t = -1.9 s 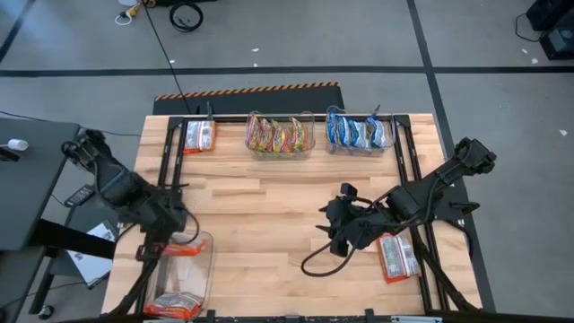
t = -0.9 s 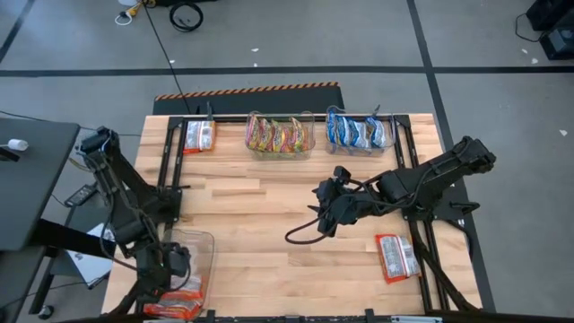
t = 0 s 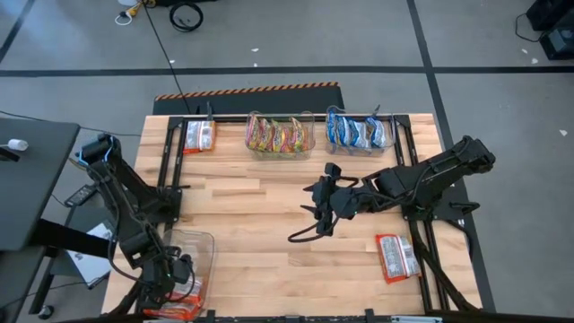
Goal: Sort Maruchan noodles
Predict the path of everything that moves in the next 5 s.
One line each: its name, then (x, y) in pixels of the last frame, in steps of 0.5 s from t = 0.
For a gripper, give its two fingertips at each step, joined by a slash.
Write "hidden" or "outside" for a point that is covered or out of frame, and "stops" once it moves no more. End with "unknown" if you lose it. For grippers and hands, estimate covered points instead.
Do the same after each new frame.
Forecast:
orange Maruchan noodle packet: (397, 257) (397, 257) (397, 257) (397, 257) (397, 257) (397, 257) (388, 256) (375, 254) (363, 252) (348, 252) (328, 253)
robot's left gripper: (167, 292)/(166, 294) (169, 287)/(169, 288) (187, 264)/(188, 265) (188, 280)/(188, 280) (182, 281)/(183, 281) (209, 259)/(209, 259) (235, 194)/(236, 195) (241, 193)/(241, 194) (275, 223)/(276, 231) (276, 242)/(276, 250) (277, 237)/(278, 245)
robot's right gripper: (301, 206)/(304, 190) (301, 207)/(304, 191) (302, 210)/(305, 194) (303, 215)/(305, 199) (312, 219)/(312, 203) (346, 234)/(345, 221) (399, 260)/(400, 248) (375, 255)/(374, 244) (341, 246)/(340, 233) (384, 251)/(382, 239) (336, 247)/(335, 235)

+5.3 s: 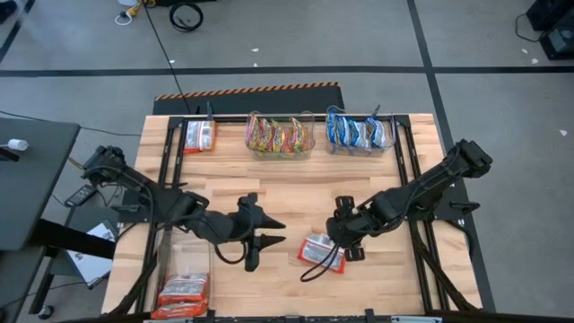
orange Maruchan noodle packet: (323, 253) (323, 253) (324, 252) (324, 251) (324, 251) (319, 256) (308, 268) (248, 274) (197, 278) (185, 274) (184, 272)
robot's left gripper: (284, 227)/(285, 238) (293, 224)/(294, 239) (317, 232)/(317, 246) (315, 260)/(310, 270) (316, 254)/(313, 265) (314, 252)/(311, 265) (305, 258)/(305, 259) (249, 262)/(249, 264) (181, 273)/(181, 275) (178, 285)/(179, 286) (175, 265)/(179, 276)
robot's right gripper: (337, 240)/(335, 227) (343, 241)/(339, 223) (371, 255)/(364, 237) (372, 245)/(370, 226) (373, 241)/(372, 222) (368, 246)/(368, 227) (368, 255)/(367, 237) (359, 259)/(359, 243) (358, 263)/(358, 246) (358, 264)/(357, 248) (344, 250)/(342, 233)

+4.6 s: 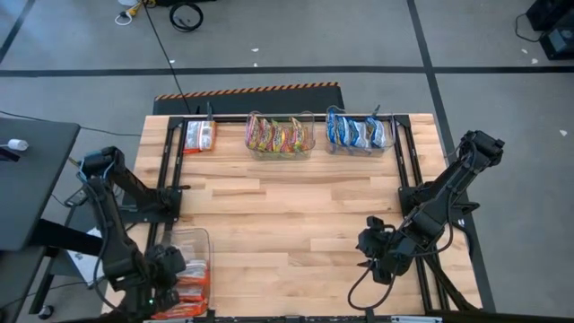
orange Maruchan noodle packet: (199, 136) (199, 136) (199, 136) (199, 136) (200, 136) (212, 152) (220, 159) (222, 160) (219, 160) (219, 161) (213, 196)
robot's left gripper: (177, 281)/(177, 283) (187, 240)/(192, 251) (191, 148)/(202, 150) (197, 138)/(206, 137) (197, 140)/(206, 137) (219, 166)/(227, 162) (224, 162)/(232, 164) (218, 158)/(219, 170) (215, 159)/(211, 171) (211, 163)/(211, 163) (207, 186)/(207, 186)
robot's right gripper: (358, 265)/(357, 248) (336, 239)/(335, 222) (325, 192)/(324, 176) (332, 194)/(331, 179) (331, 198)/(333, 183) (334, 211)/(335, 196) (334, 208)/(334, 192) (332, 196)/(333, 181) (332, 197)/(334, 181) (337, 193)/(338, 177) (339, 184)/(341, 169)

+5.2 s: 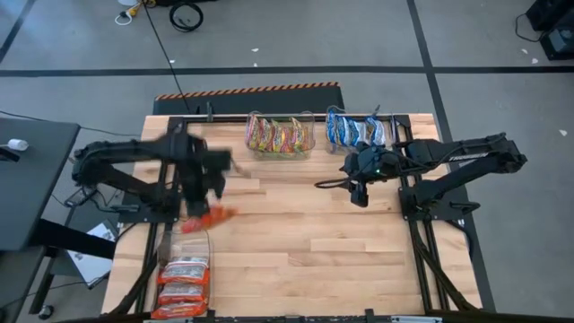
orange Maruchan noodle packet: (208, 219) (193, 239) (181, 256) stops
robot's left gripper: (201, 215)/(201, 215) (166, 258)/(166, 258) (173, 253)/(173, 255) (180, 248)/(180, 254) (245, 207)/(245, 207) (221, 187)/(220, 188) (216, 205)/(215, 208) (208, 208)/(206, 211) (212, 209)/(211, 212) stops
robot's right gripper: (338, 186)/(340, 170) (337, 196)/(339, 181) (340, 217)/(341, 201) (327, 211)/(324, 194) (306, 186)/(306, 181) (323, 161)/(323, 160) (314, 168)/(314, 167) (317, 170)/(317, 169) (341, 168)/(341, 167) (344, 172)/(344, 172) (354, 185)/(354, 185)

